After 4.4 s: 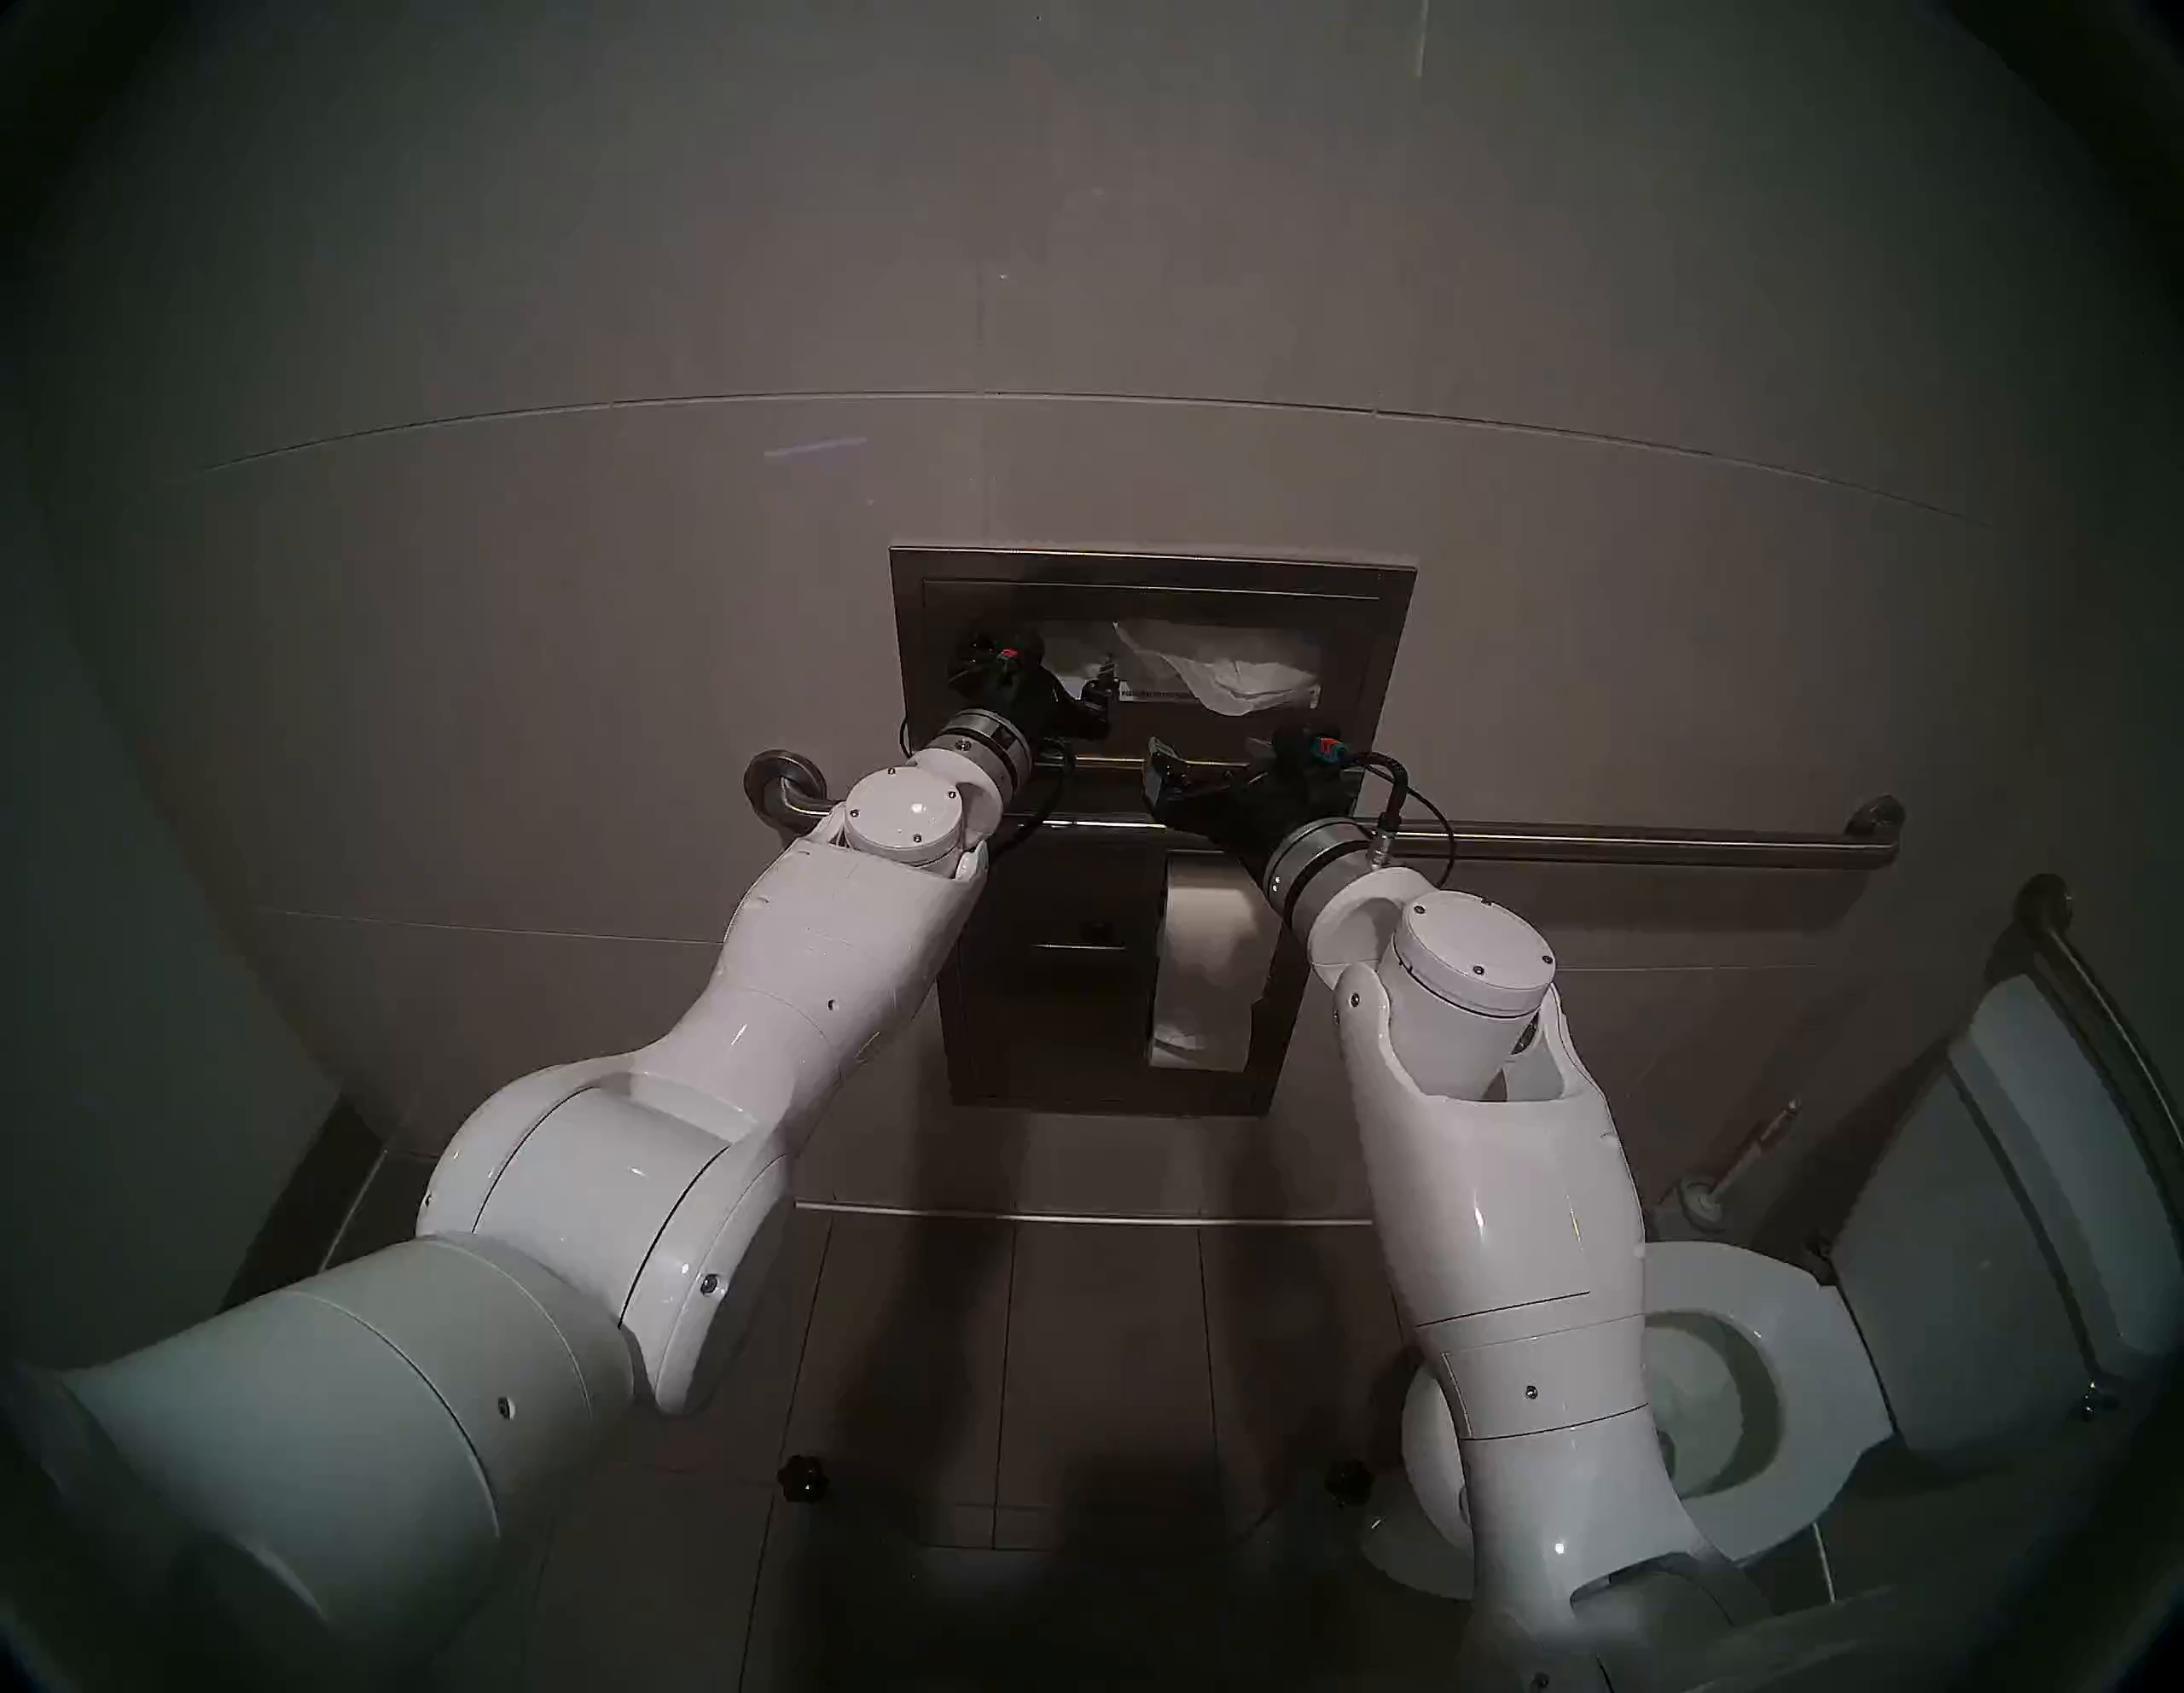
robot's left gripper: (1019, 645)/(1094, 670) (1032, 654)/(1035, 655) (1048, 646)/(1052, 647) (1017, 678)/(1020, 679) (1002, 681)/(1005, 683) (1008, 684)/(1011, 685) (1008, 665)/(1011, 666) (991, 661)/(994, 663) (989, 668)/(992, 669) (996, 668)/(1000, 669) (1003, 680)/(1006, 682)
robot's right gripper: (1266, 765)/(1176, 765) (1285, 766)/(1194, 765) (1268, 767)/(1179, 767) (1232, 749)/(1145, 751) (1221, 730)/(1140, 729) (1188, 702)/(1160, 700) (1224, 732)/(1150, 716) (1238, 757)/(1168, 733) (1190, 737)/(1174, 732) (1241, 753)/(1176, 731) (1218, 749)/(1194, 742)

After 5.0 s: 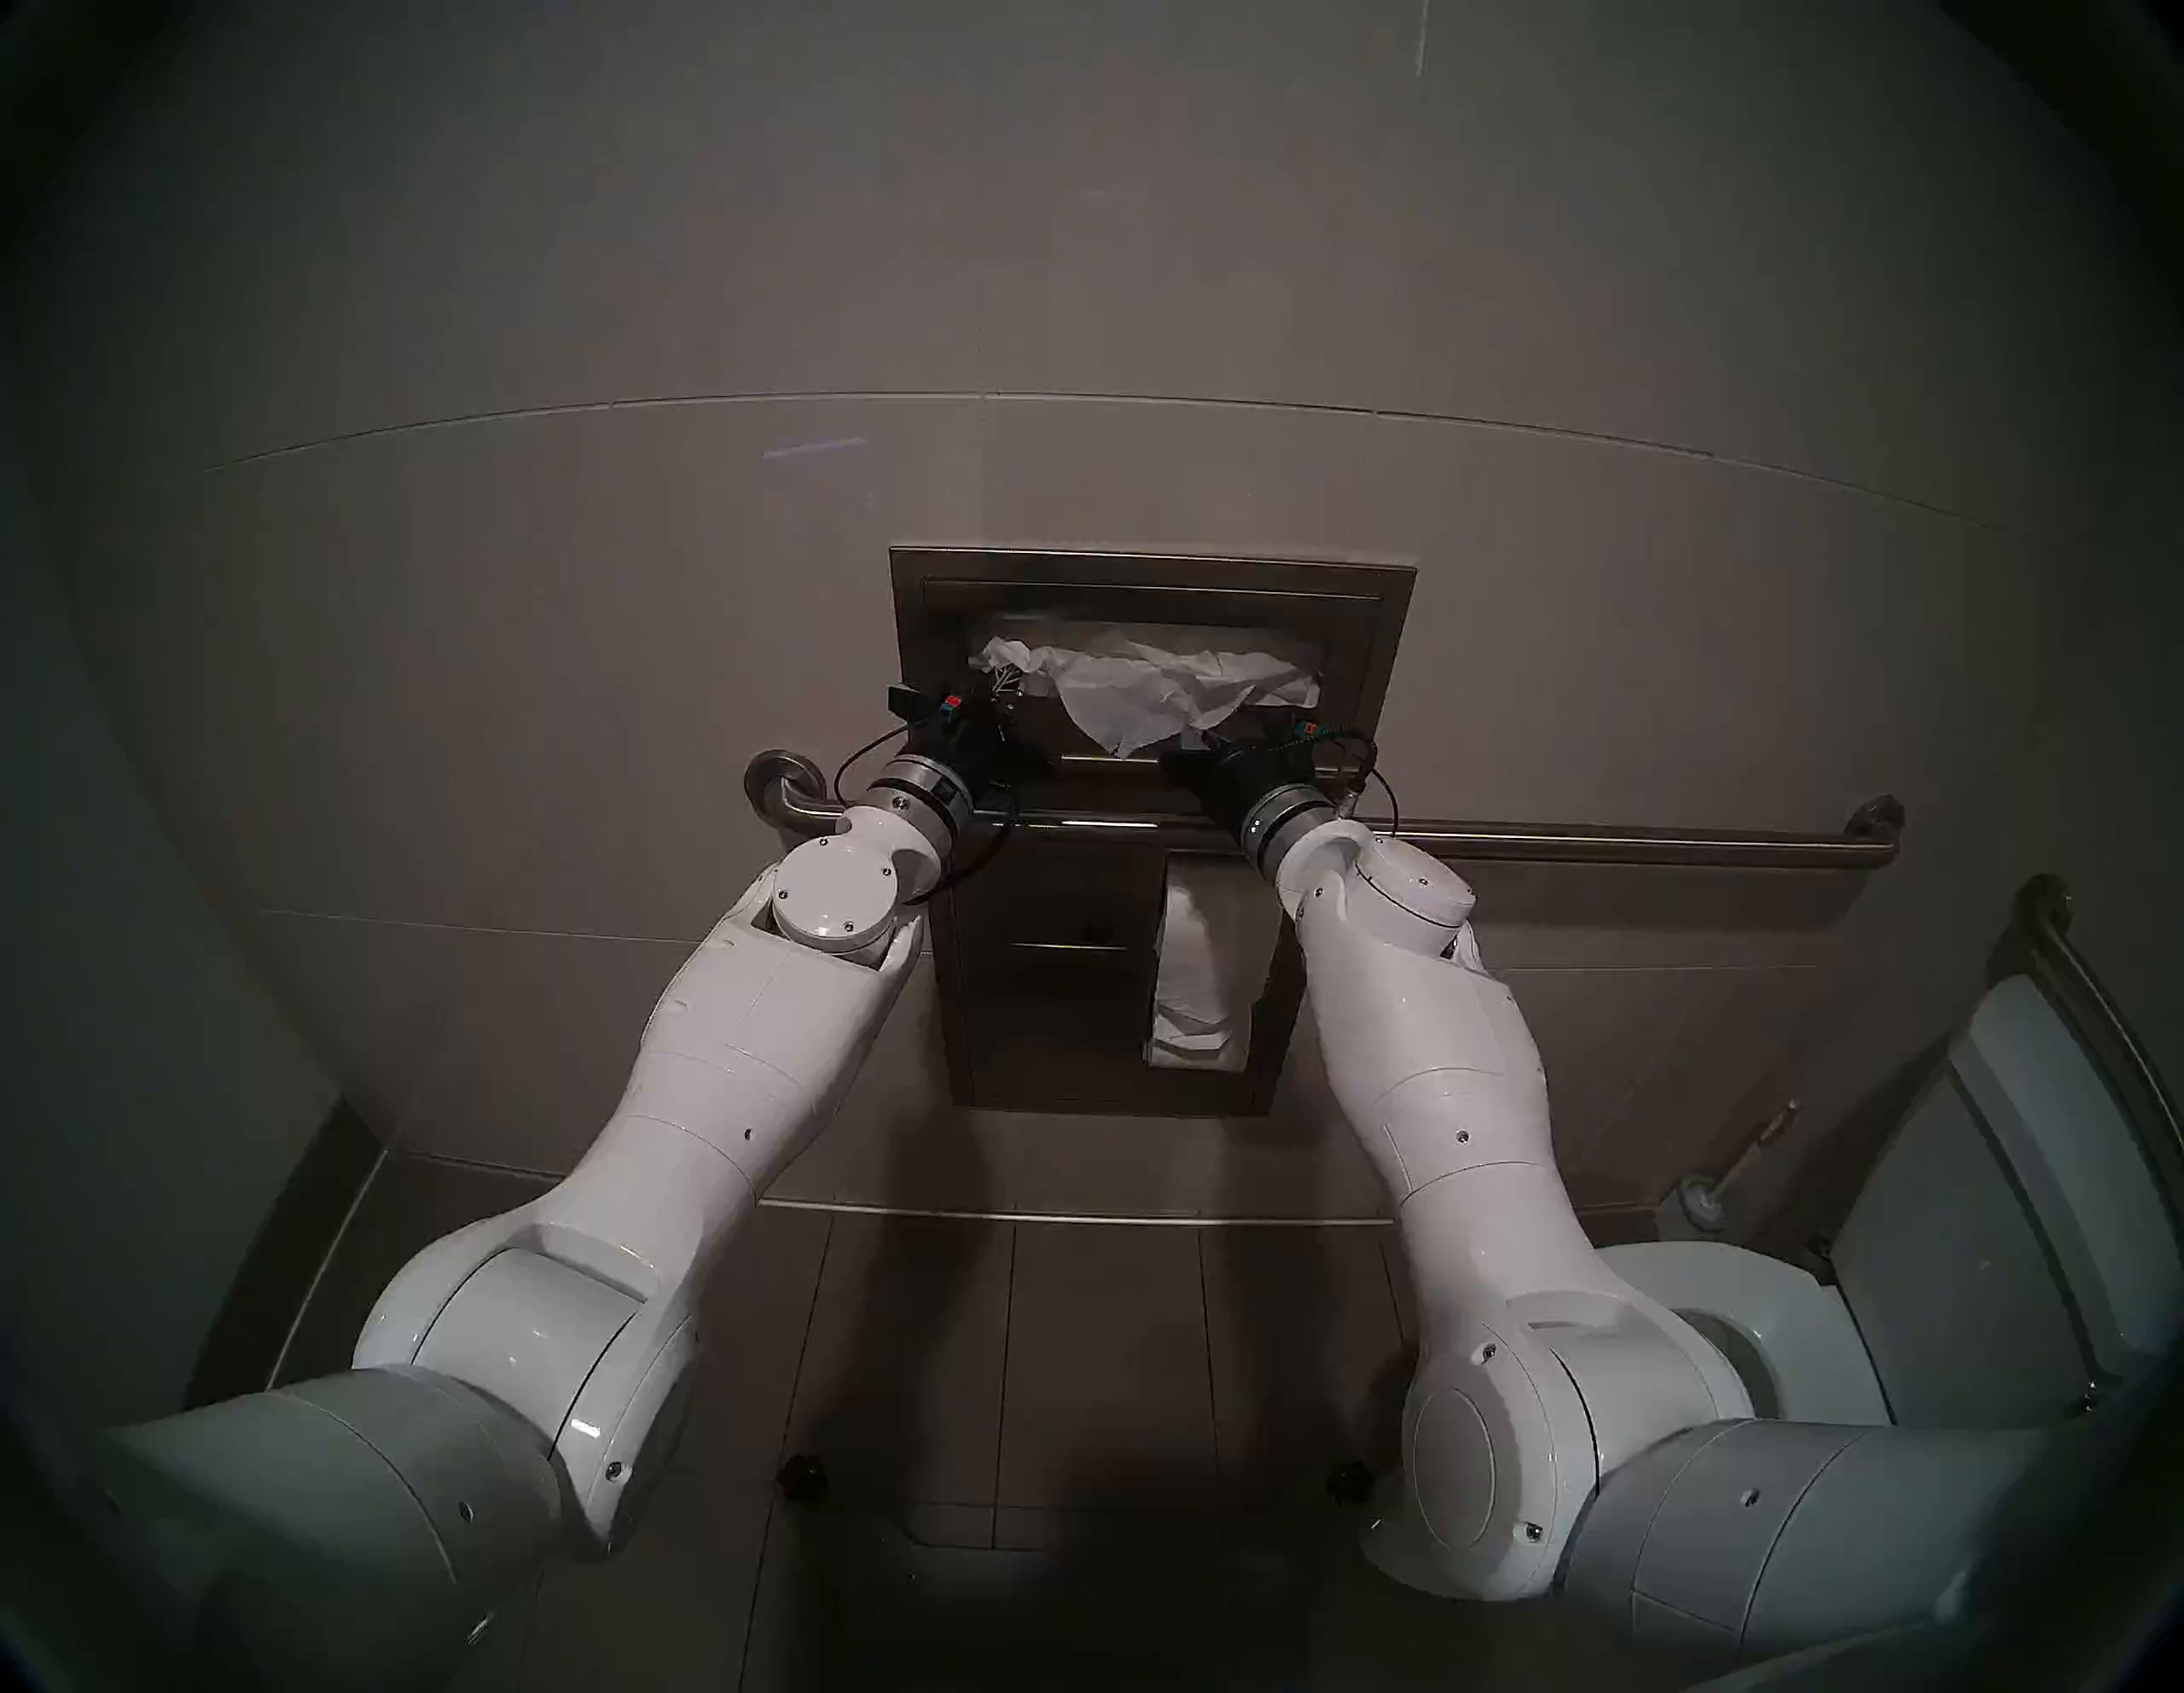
robot's left gripper: (1003, 680)/(1006, 682) (1001, 710)/(1004, 711) (991, 723)/(994, 725) (992, 730)/(995, 731) (992, 737)/(995, 738) (990, 736)/(993, 737) (990, 737)/(993, 738) (963, 743)/(967, 744) (956, 756)/(960, 757) stops
robot's right gripper: (1218, 749)/(1194, 742) (1210, 762)/(1208, 762) (1260, 799)/(1184, 796) (1266, 792)/(1190, 789) (1257, 793)/(1178, 805) (1259, 805)/(1178, 820) (1267, 821)/(1185, 842) (1252, 830)/(1172, 854) (1247, 828)/(1164, 851) (1234, 821)/(1152, 846) (1231, 774)/(1157, 828)

